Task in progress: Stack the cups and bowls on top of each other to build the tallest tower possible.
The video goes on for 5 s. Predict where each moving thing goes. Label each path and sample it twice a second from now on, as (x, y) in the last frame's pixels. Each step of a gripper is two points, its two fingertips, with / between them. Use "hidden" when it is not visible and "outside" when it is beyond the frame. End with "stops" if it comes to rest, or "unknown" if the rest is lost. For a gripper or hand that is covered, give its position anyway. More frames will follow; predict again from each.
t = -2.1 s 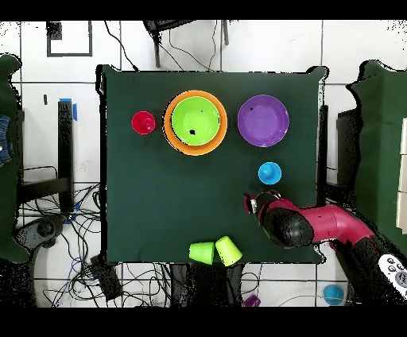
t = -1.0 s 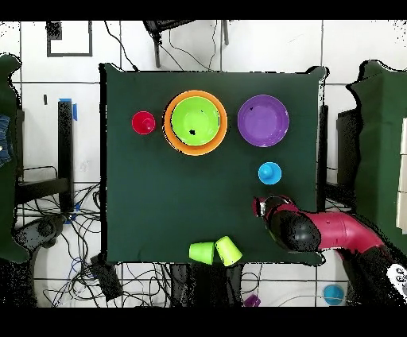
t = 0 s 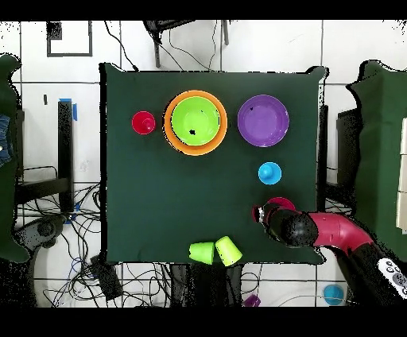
small pink bowl: (280, 213) (270, 211) (268, 210) (269, 211) (270, 211) (270, 211) (273, 211) (281, 211) (286, 211) stops
gripper: (256, 206)/(267, 206) (253, 208)/(263, 208) (257, 207)/(258, 207) (258, 208)/(258, 208) (259, 208)/(259, 208) (254, 208)/(264, 208) (257, 208)/(267, 208) (263, 207)/(274, 207) (267, 215)/(278, 215) stops

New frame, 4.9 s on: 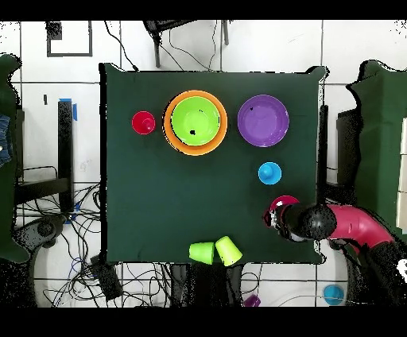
small pink bowl: (286, 211) (287, 211) (289, 213) (292, 216) (292, 216) (287, 209) (265, 200) (242, 206) (244, 216) (252, 216) (249, 206)
gripper: (266, 216)/(277, 216) (271, 216)/(282, 215) (273, 215)/(281, 214) (277, 215)/(277, 215) (276, 214)/(276, 214) (274, 210)/(274, 210) (254, 201)/(254, 201) (229, 205)/(229, 205) (229, 214)/(229, 214) (242, 211)/(242, 211) (235, 202)/(235, 202)

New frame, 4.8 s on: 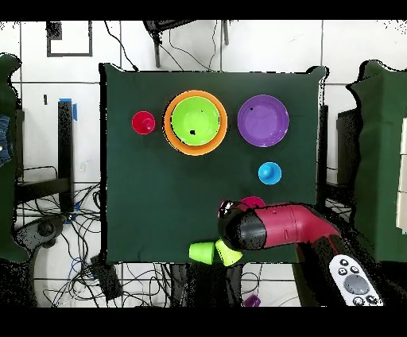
small pink bowl: (252, 213) (245, 193) (244, 161) (245, 139) (240, 122) (222, 115) (207, 112) (201, 115) (203, 122) (203, 128) (203, 129)
gripper: (239, 207)/(239, 207) (232, 187)/(232, 187) (232, 156)/(232, 156) (232, 132)/(232, 132) (227, 116)/(227, 116) (209, 107)/(209, 107) (190, 106)/(190, 106) (190, 107)/(190, 107) (192, 118)/(192, 118) (190, 126)/(195, 127) (187, 128)/(199, 131)

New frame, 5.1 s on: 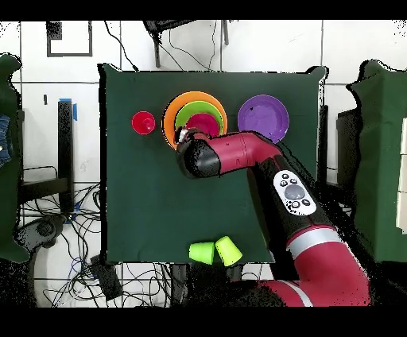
gripper: (187, 128)/(199, 132) (185, 130)/(197, 133) (195, 133)/(209, 137) (200, 156)/(213, 160) (210, 175)/(222, 177) (221, 194)/(233, 195) (240, 202)/(251, 204) (258, 208)/(270, 211) (264, 199)/(277, 200) (252, 186)/(264, 186) (239, 173)/(250, 171)

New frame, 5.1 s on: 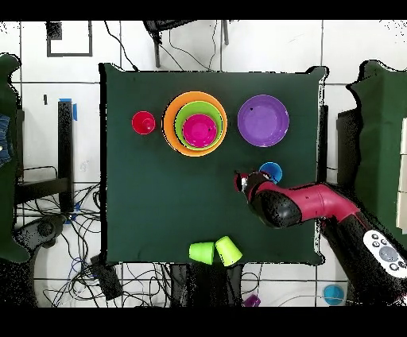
gripper: (238, 170)/(250, 169) (239, 166)/(250, 165) (236, 163)/(248, 161) (230, 164)/(242, 160) (233, 172)/(245, 168) (238, 179)/(250, 176) (239, 181)/(252, 178) (240, 182)/(252, 178) (240, 183)/(252, 179) (244, 170)/(256, 168) (251, 151)/(263, 148)

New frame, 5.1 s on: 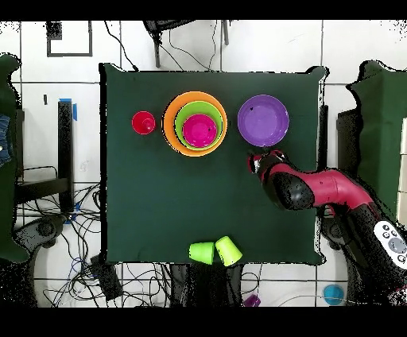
purple bowl: (263, 121) (263, 121) (263, 125) (261, 128) (260, 128) (260, 128) (261, 127) (260, 128) (259, 129) (259, 128) (266, 120)
gripper: (252, 150)/(263, 147) (252, 145)/(263, 140) (244, 142)/(254, 139) (237, 140)/(248, 136) (238, 135)/(244, 133) (238, 134)/(244, 132) (238, 134)/(245, 132) (237, 135)/(246, 132) (237, 137)/(247, 134) (237, 137)/(247, 134) (247, 140)/(258, 138)

